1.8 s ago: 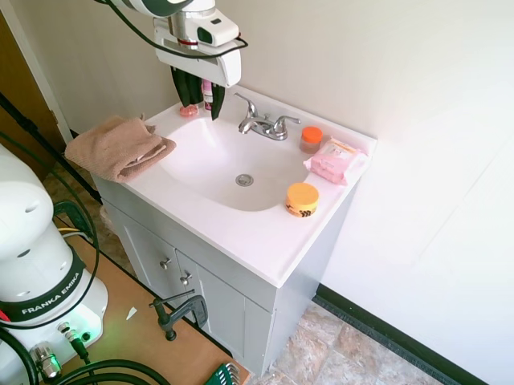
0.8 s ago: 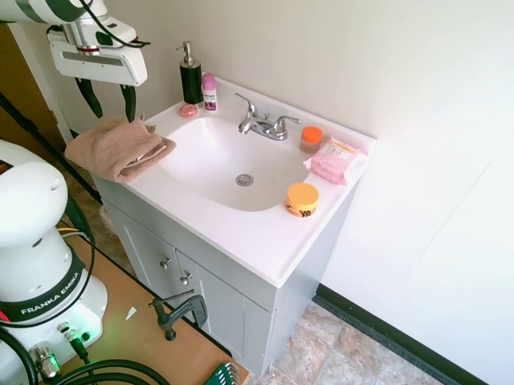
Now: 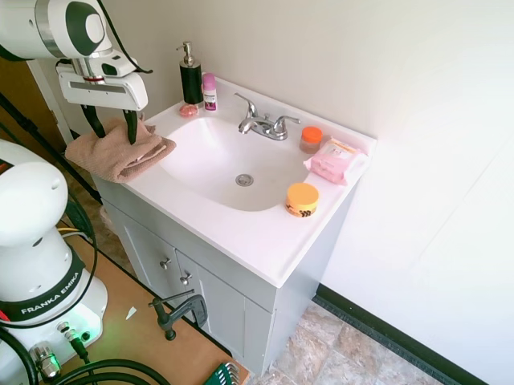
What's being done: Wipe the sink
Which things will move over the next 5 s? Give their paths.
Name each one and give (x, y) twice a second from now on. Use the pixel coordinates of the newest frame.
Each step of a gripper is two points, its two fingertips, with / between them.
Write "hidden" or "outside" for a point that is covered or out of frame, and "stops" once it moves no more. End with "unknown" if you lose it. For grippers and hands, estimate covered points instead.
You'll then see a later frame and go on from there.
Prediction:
brown towel: (119, 149) (120, 150) (122, 151) (129, 150) (148, 149) (166, 154) (188, 171) (216, 186) (234, 188) (247, 187) (257, 186)
gripper: (134, 140)/(107, 137) (137, 144)/(111, 141) (135, 145)/(112, 142) (131, 145)/(121, 143) (144, 141)/(140, 140) (170, 145)/(166, 143) (191, 167)/(187, 166) (222, 183)/(217, 182) (240, 182)/(235, 182) (248, 178)/(244, 178) (264, 179)/(259, 180)

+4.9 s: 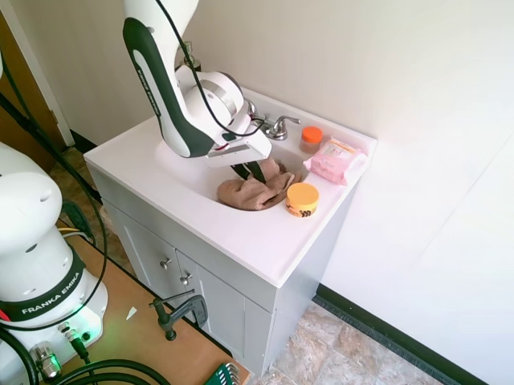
brown towel: (258, 187) (256, 184) (240, 178) (224, 174) (210, 169) (197, 162) (180, 156) (161, 151) (144, 143) (139, 144) (139, 149)
gripper: (260, 179)/(255, 179) (261, 173)/(257, 173) (239, 159)/(234, 159) (222, 158)/(218, 157) (210, 156)/(206, 154) (196, 152)/(193, 150) (182, 137)/(178, 135) (154, 128)/(149, 126) (131, 119)/(126, 118) (107, 105)/(102, 104) (130, 119)/(125, 118)

